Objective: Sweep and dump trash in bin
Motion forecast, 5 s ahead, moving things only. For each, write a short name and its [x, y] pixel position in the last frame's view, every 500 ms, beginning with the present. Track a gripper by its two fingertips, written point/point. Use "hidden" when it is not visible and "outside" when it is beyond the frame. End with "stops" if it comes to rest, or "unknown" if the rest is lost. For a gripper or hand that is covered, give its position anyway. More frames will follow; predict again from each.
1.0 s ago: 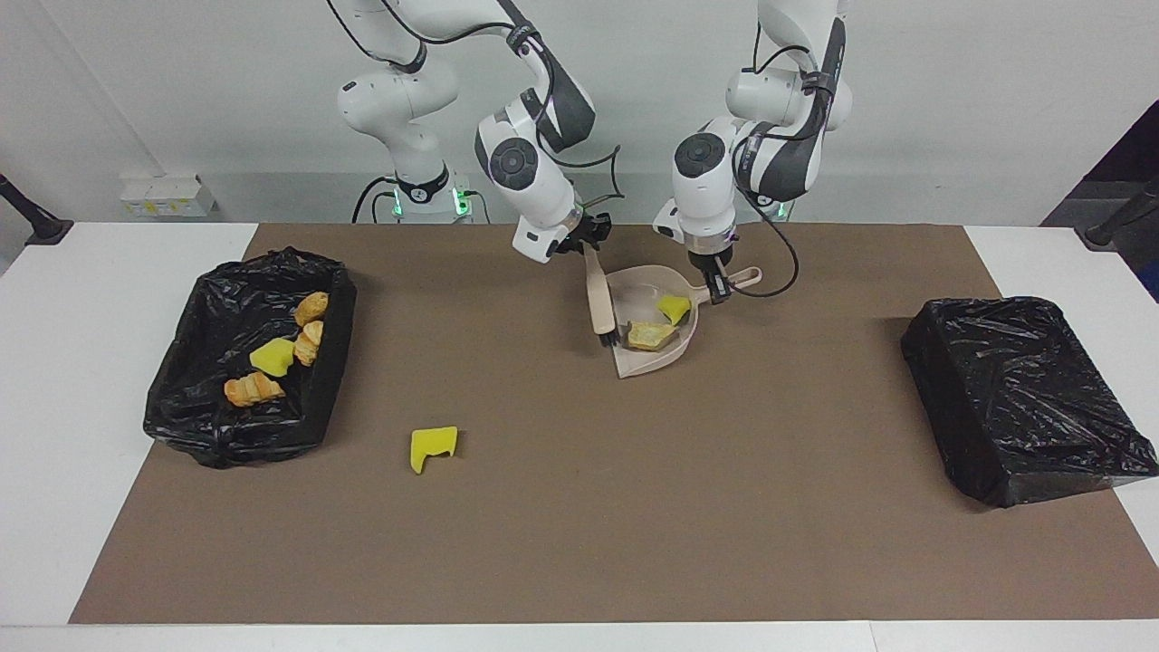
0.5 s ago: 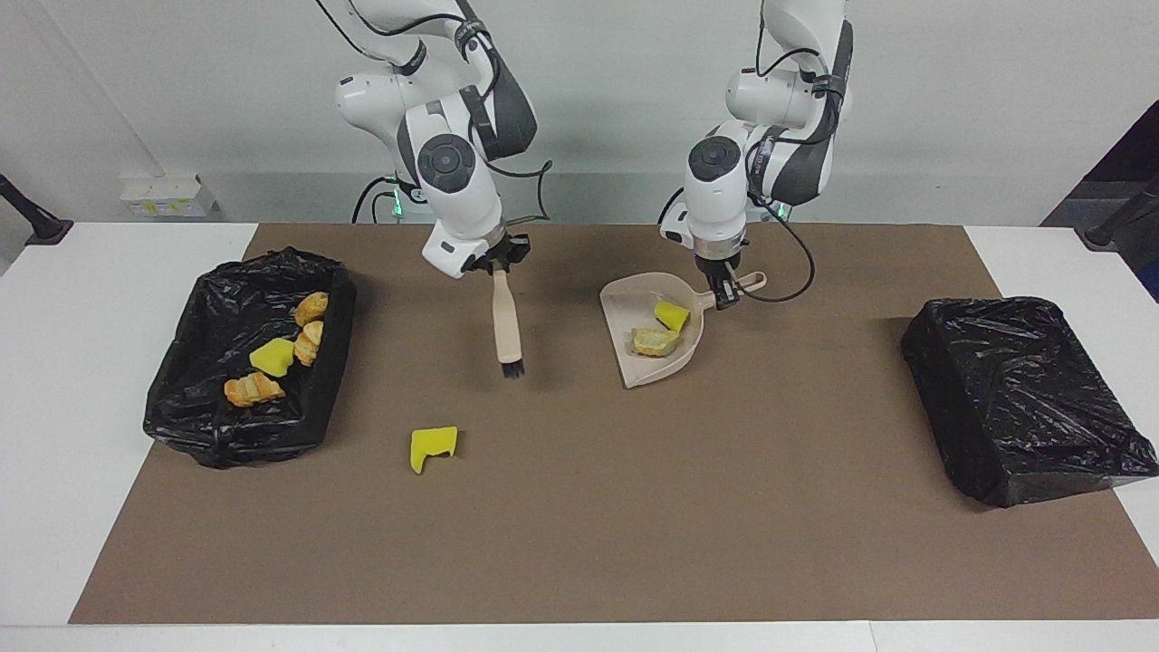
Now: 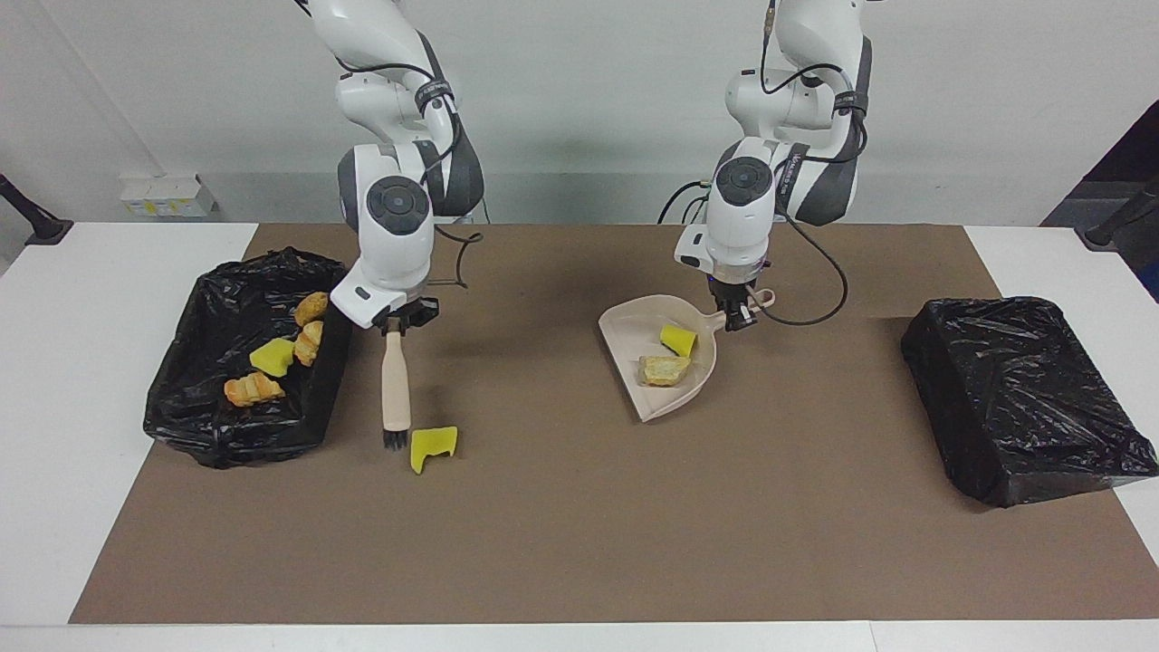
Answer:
beige hand brush: [395, 384] [410, 414] [492, 400] [561, 377] [600, 362] [573, 357] [515, 352] [546, 328] [604, 290] [625, 281] [626, 281]
beige dustpan: [665, 351] [662, 362] [660, 365] [657, 362] [656, 359] [657, 355] [694, 348] [807, 338] [923, 327] [1033, 316] [1065, 333]
yellow L-shaped sponge piece: [433, 446] [460, 434] [528, 405] [586, 378] [624, 349] [634, 328] [670, 321] [779, 309] [888, 299] [992, 287] [1028, 304]
yellow sponge block: [677, 339] [676, 349] [674, 352] [670, 350] [670, 355] [670, 359] [706, 357] [823, 343] [941, 331] [1052, 315] [1074, 336]
pale bread piece: [663, 369] [662, 382] [661, 385] [658, 382] [656, 378] [652, 371] [687, 366] [803, 356] [923, 343] [1032, 331] [1030, 356]
robot's left gripper: [724, 316]/[731, 328] [723, 328]/[731, 341] [719, 327]/[728, 340] [715, 325]/[724, 337] [715, 325]/[722, 337] [717, 326]/[723, 339] [761, 327]/[766, 341] [879, 310]/[888, 324] [1001, 289]/[1014, 302] [1128, 263]/[1145, 276] outside
robot's right gripper: [388, 330]/[403, 330] [377, 376]/[392, 375] [466, 360]/[479, 358] [537, 333]/[549, 329] [594, 314]/[606, 310] [556, 310]/[569, 306] [502, 300]/[516, 298] [530, 280]/[544, 279] [598, 237]/[611, 236] [614, 239]/[626, 238] [615, 245]/[627, 244]

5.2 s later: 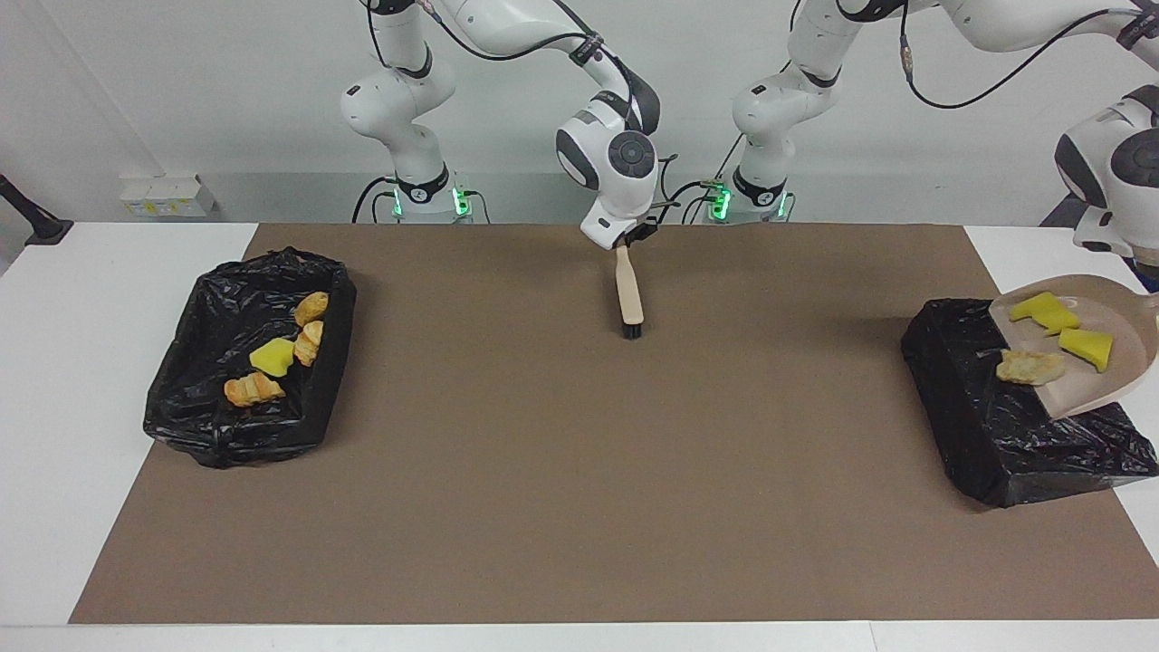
beige dustpan: [1079, 340] [1107, 335] [1063, 334] [946, 349] [779, 376] [671, 396] [641, 418] [628, 423] stops
yellow L-shaped sponge piece: [1045, 312] [1019, 347] hidden [1032, 357] stops
yellow sponge block: [1085, 346] [1023, 397] stops
pale bread piece: [1029, 368] [998, 391] stops
robot's left gripper: outside outside outside [1031, 300]/[1044, 316] [822, 318]/[837, 329] [686, 328]/[702, 333] [649, 352]/[665, 355] [625, 358]/[641, 361] [627, 356]/[667, 361] [740, 322]/[796, 328] [840, 261]/[902, 270]
robot's right gripper: [615, 246]/[627, 245] [612, 247]/[635, 244] [586, 258]/[633, 256] [492, 285]/[543, 283] [363, 309]/[419, 310] [284, 309]/[343, 316] [229, 305]/[294, 310] [216, 255]/[282, 263] [225, 247]/[291, 253] [263, 251]/[329, 252] [267, 247]/[333, 248]

